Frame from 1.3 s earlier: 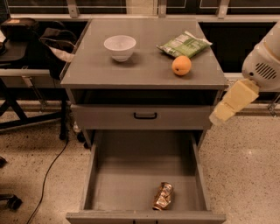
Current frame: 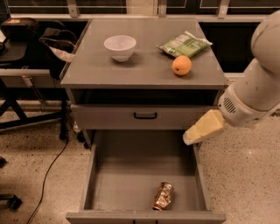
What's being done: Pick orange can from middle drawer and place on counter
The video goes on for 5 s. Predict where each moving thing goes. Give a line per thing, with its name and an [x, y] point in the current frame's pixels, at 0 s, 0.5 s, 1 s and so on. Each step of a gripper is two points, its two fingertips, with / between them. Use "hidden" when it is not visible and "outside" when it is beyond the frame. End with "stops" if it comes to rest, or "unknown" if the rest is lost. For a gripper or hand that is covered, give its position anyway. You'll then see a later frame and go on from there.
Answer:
robot gripper: [186, 140]/[251, 126] [173, 151]/[242, 144] [162, 160]/[228, 155] [163, 160]/[231, 157] [157, 162]/[221, 166] [150, 164]/[209, 176] [147, 164]/[204, 179] [144, 164]/[198, 181] [144, 166]/[196, 186] [144, 168]/[195, 189] [145, 166]/[192, 184]

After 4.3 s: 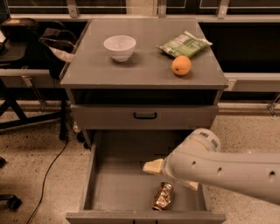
robot gripper: [144, 168]/[196, 189] [144, 167]/[193, 187] [145, 163]/[190, 179] [144, 167]/[189, 182] [143, 170]/[188, 185] [142, 174]/[186, 188] [141, 179]/[183, 193] [141, 184]/[183, 195] [140, 185]/[183, 195] [142, 187]/[184, 194] [143, 189]/[185, 195]

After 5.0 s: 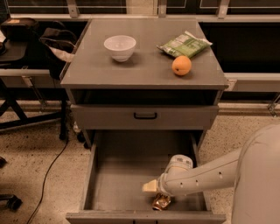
crumpled orange can: [163, 196] [163, 196] [163, 196] [162, 197] [162, 197] [162, 197] [161, 198] [154, 193] [147, 188] [148, 169] [149, 169]
robot gripper: [143, 189]/[185, 195] [144, 191]/[184, 198] [147, 193]/[180, 199] [151, 194]/[173, 198] [153, 194]/[170, 197] [153, 195]/[170, 197] [152, 195]/[169, 197] [145, 188]/[160, 189] [139, 182]/[151, 181] [138, 163]/[149, 161] [140, 164]/[149, 162]

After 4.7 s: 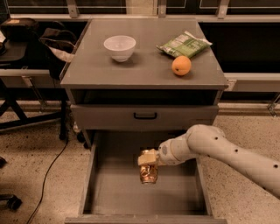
crumpled orange can: [149, 166] [149, 171] [150, 171] [152, 166] [157, 157] [161, 151] [158, 142] [154, 127] [150, 107] [146, 88] [144, 74]
robot gripper: [139, 161]/[149, 159] [140, 166]/[150, 164] [140, 166]/[149, 163] [142, 161]/[150, 158] [148, 151]/[154, 148] [151, 144]/[157, 142] [149, 135]/[154, 133] [145, 120]/[150, 118] [141, 100]/[146, 99] [137, 80]/[141, 80] [135, 67]/[140, 67]

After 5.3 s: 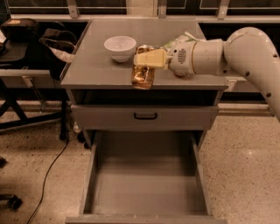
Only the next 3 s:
crumpled orange can: [143, 67] [141, 59] [139, 52] [137, 46] [136, 44] [137, 45] [140, 45]
robot gripper: [135, 60]/[140, 60] [133, 52]/[138, 51] [131, 45]/[136, 44] [130, 39]/[136, 39] [128, 37]/[136, 37] [129, 38]/[136, 36] [132, 39]/[133, 33]

